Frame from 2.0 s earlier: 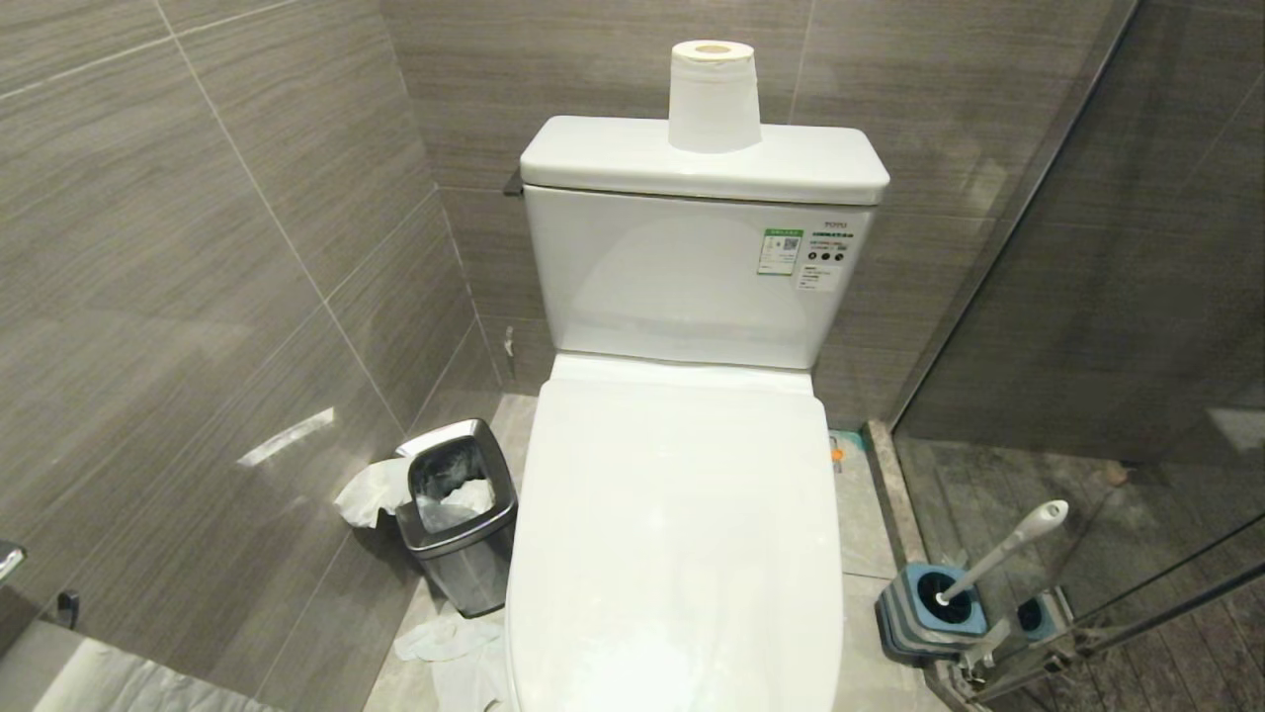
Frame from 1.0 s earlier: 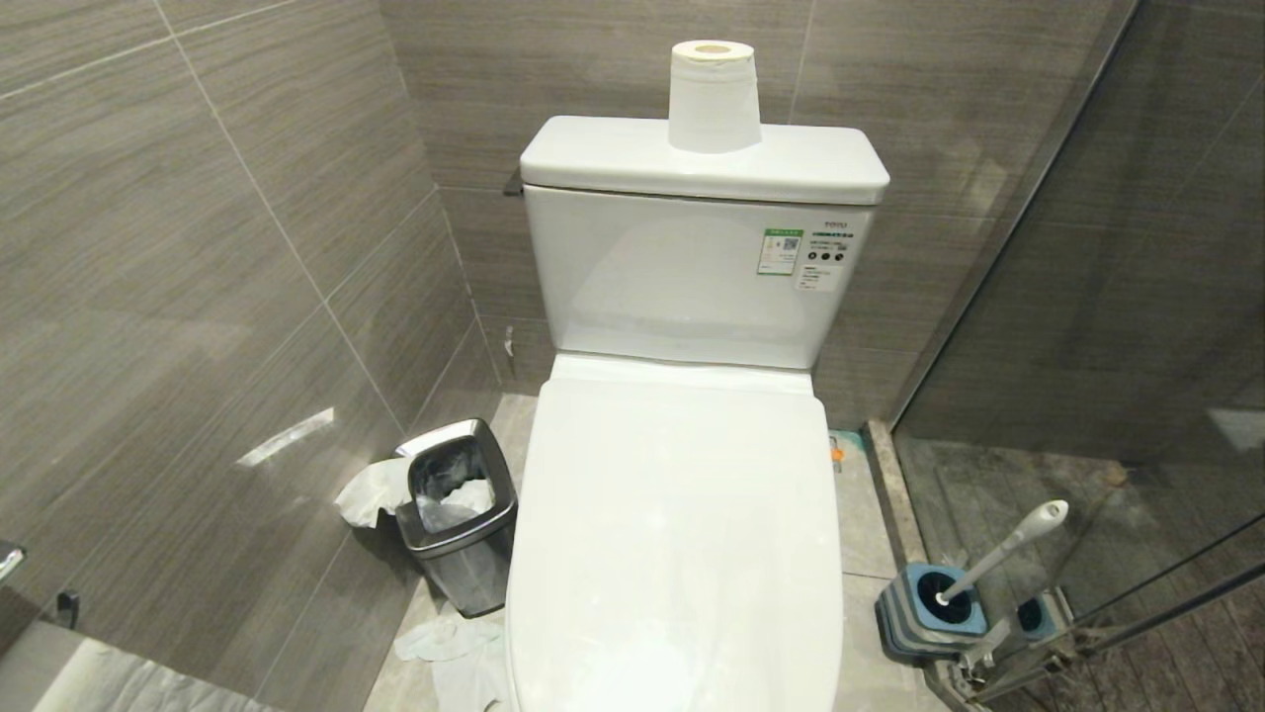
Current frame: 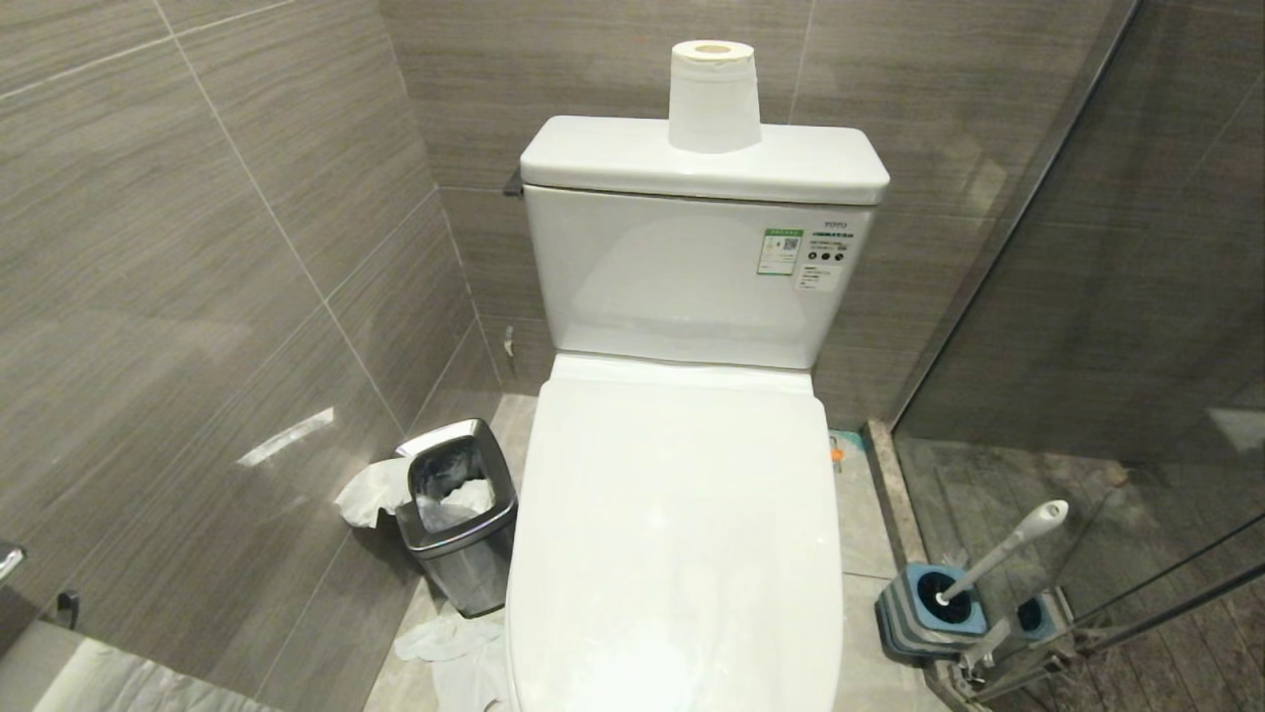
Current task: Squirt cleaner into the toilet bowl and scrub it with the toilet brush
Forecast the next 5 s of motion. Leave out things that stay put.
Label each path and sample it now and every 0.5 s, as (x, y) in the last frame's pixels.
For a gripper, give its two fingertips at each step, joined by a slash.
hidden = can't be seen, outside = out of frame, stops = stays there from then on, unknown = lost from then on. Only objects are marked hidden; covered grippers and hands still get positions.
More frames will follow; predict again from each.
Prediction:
robot's left gripper: outside outside (9, 633)/(13, 635) (165, 482)/(168, 484) (341, 457)/(343, 458) (368, 392)/(371, 392) (416, 411)/(418, 412) (448, 456)/(449, 456) (453, 470)/(453, 469) (448, 476)/(448, 476) (449, 486)/(449, 485)

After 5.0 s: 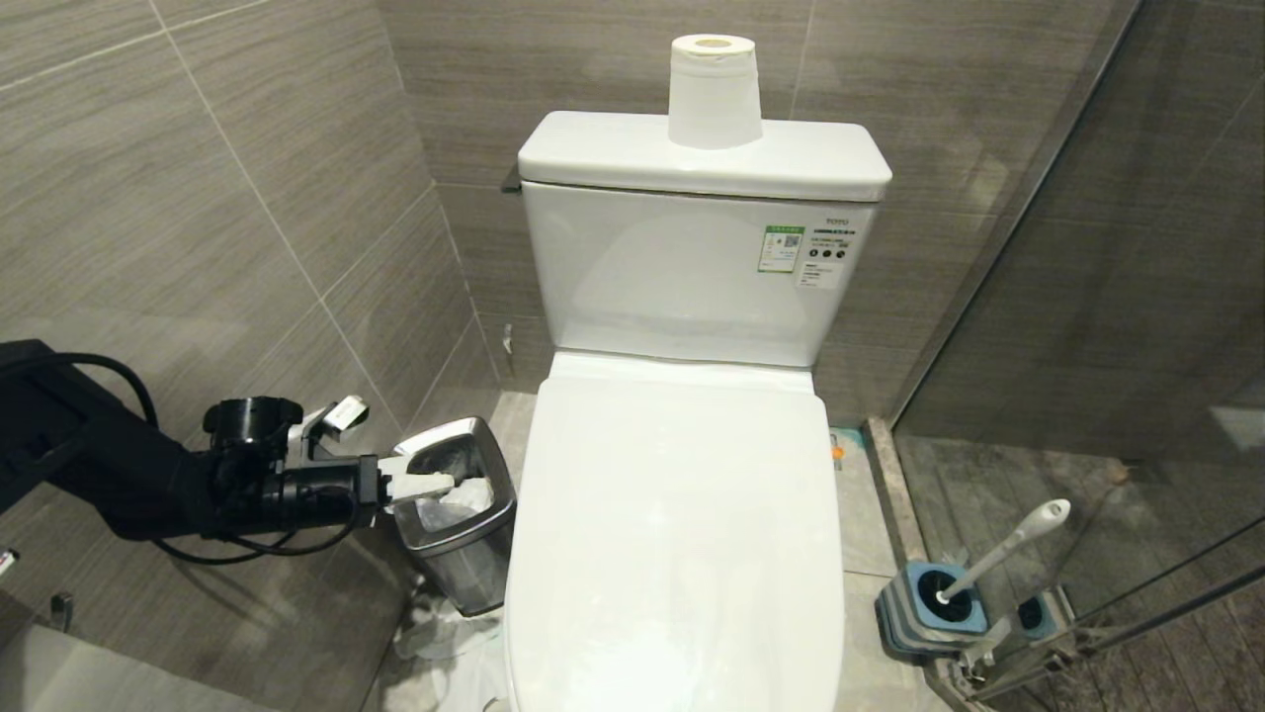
robot's left gripper: (449, 486)/(449, 485) (439, 478)/(439, 478) (436, 475)/(437, 475) (437, 479)/(438, 478) (435, 511)/(435, 510) (434, 544)/(434, 527) (429, 560)/(429, 540) (430, 593)/(428, 574) (451, 649)/(447, 645) (483, 651)/(492, 660) (499, 667)/(518, 676)

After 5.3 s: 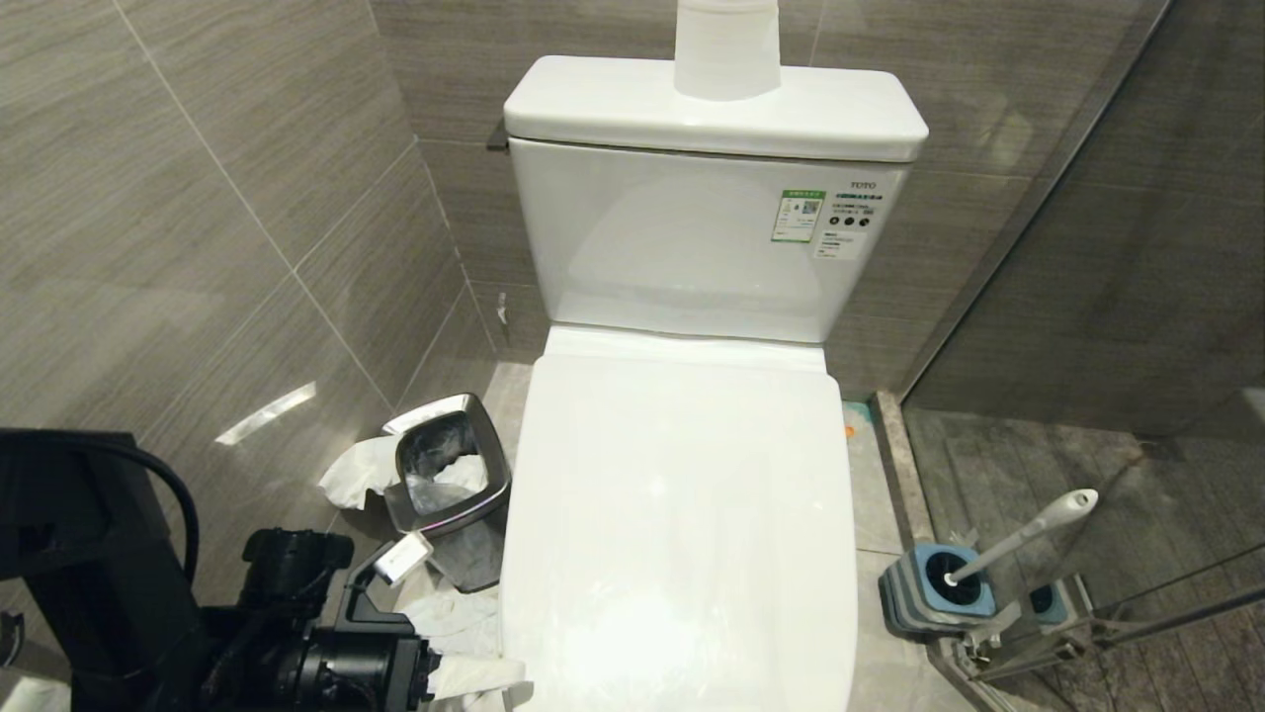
white toilet lid: (680, 550) (680, 550) (684, 550) (684, 552) (684, 552) (688, 552) (691, 550) (692, 548) (696, 538) (699, 525) (704, 458)
white toilet seat ring: hidden hidden hidden hidden hidden hidden hidden hidden (696, 558) (699, 547) (704, 487)
robot's left gripper: (504, 664)/(524, 674) (513, 667)/(534, 681) (539, 684)/(551, 710) (542, 682)/outside (528, 674)/(498, 710) (519, 670)/outside (549, 673)/outside (566, 620)/(545, 655) (563, 564)/(524, 563) (544, 551)/(490, 530) (547, 505)/(493, 475)

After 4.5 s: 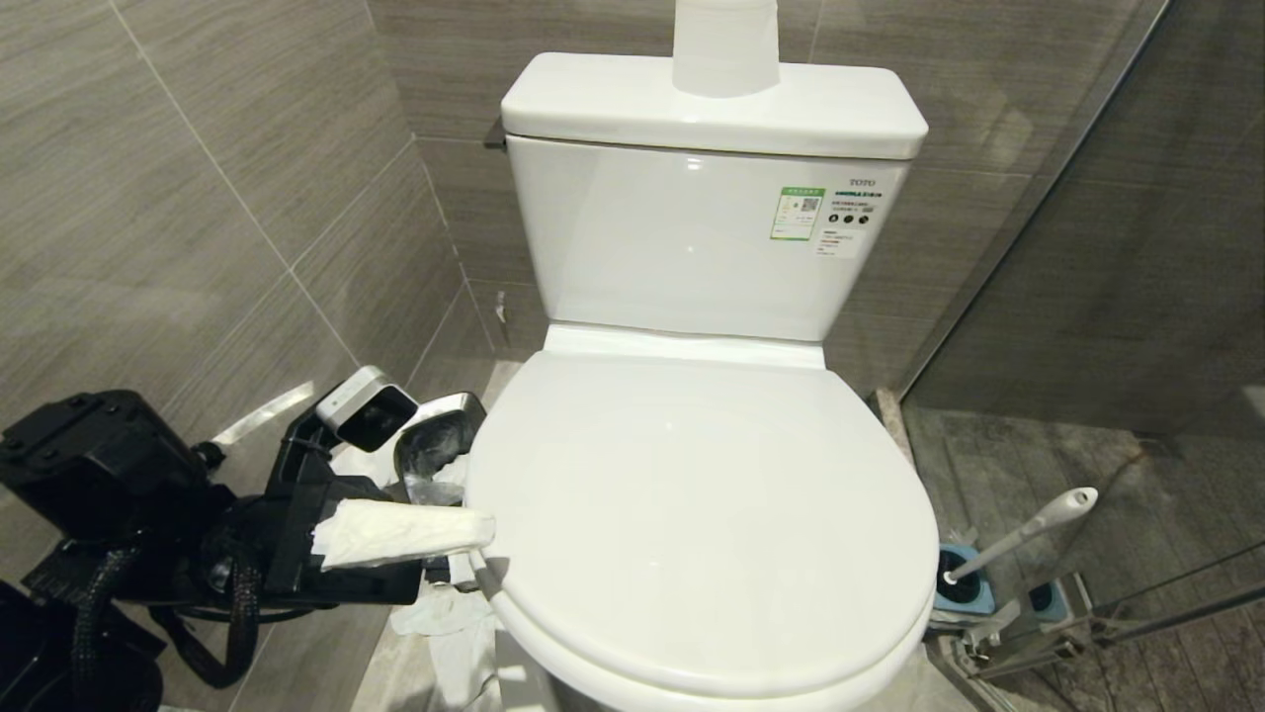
white toilet lid: (700, 524) (705, 454) (709, 380) (712, 301) (715, 228) (719, 189) (720, 172) (718, 173) stops
white toilet seat ring: (700, 546) (705, 483) (709, 410) (712, 324) (715, 244) (719, 201) (720, 182) (717, 181) (714, 180) stops
robot's left gripper: (544, 549)/(490, 528) (547, 500)/(493, 470) (546, 378)/(481, 288) (524, 313)/(447, 206) (531, 238)/(458, 121) (531, 192)/(464, 67) (541, 151)/(491, 15) (576, 167)/(567, 60) (579, 168)/(599, 84) (566, 171)/(606, 105) (569, 157)/(622, 98)

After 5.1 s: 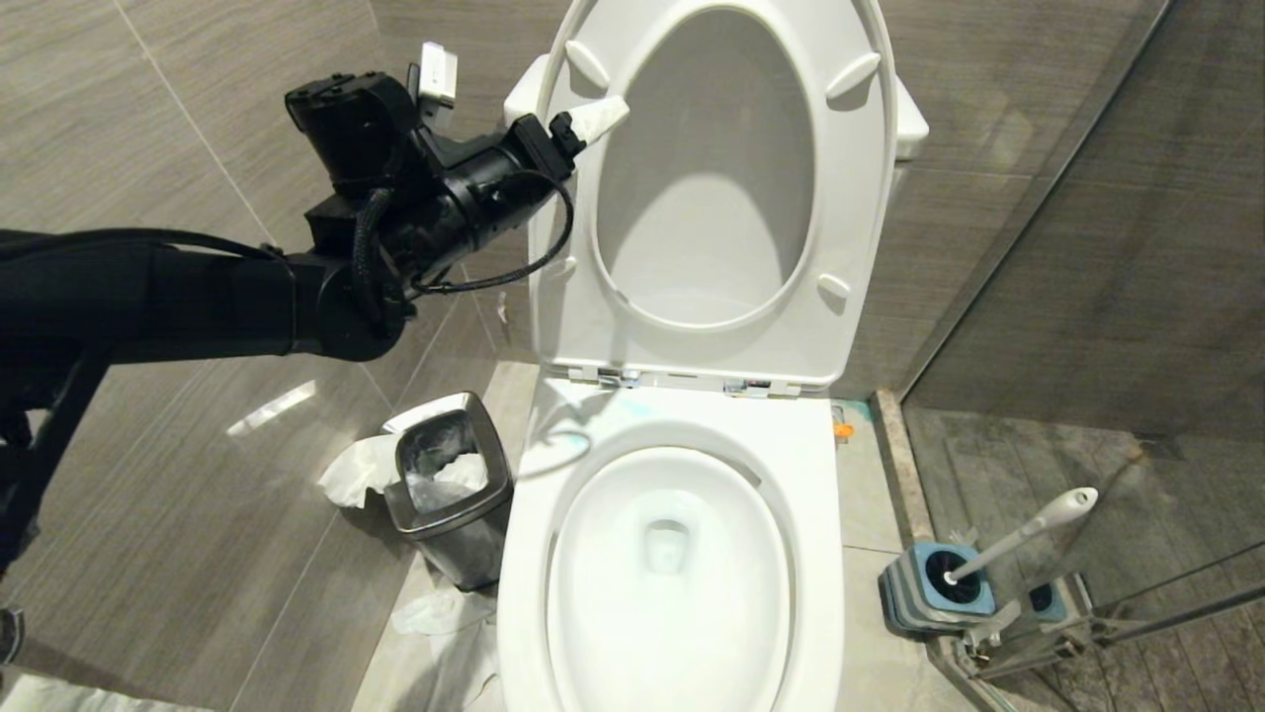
robot's left gripper: (571, 156)/(625, 101) (561, 144)/(611, 67) (520, 130)/(554, 3) (437, 146)/(513, 90) (332, 17)/(452, 25) outside outside outside outside stops

